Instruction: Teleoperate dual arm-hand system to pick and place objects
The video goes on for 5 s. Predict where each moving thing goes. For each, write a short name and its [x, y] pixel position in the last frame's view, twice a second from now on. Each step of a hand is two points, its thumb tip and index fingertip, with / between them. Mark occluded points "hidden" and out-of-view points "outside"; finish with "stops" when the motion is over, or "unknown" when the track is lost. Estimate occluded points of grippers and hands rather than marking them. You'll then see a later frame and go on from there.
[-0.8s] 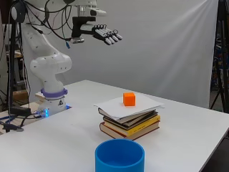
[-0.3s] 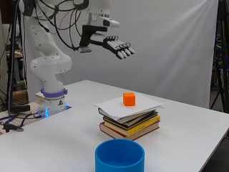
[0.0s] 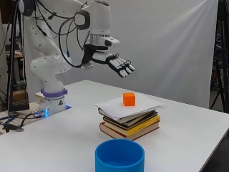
orange cube: [129, 99] [129, 99] [129, 99] [131, 77] [120, 82] [112, 92] [116, 123] [122, 127] [122, 156] [121, 164] [121, 164]
five-fingered robot hand: [122, 68]/[135, 70] [125, 88]/[137, 88] [128, 96]/[144, 95] [128, 78]/[139, 77] [118, 82]/[129, 83] [111, 90]/[122, 95] [114, 121]/[125, 126] [120, 124]/[131, 130] [130, 117]/[148, 123] [126, 88]/[143, 91] [119, 53]/[133, 55]

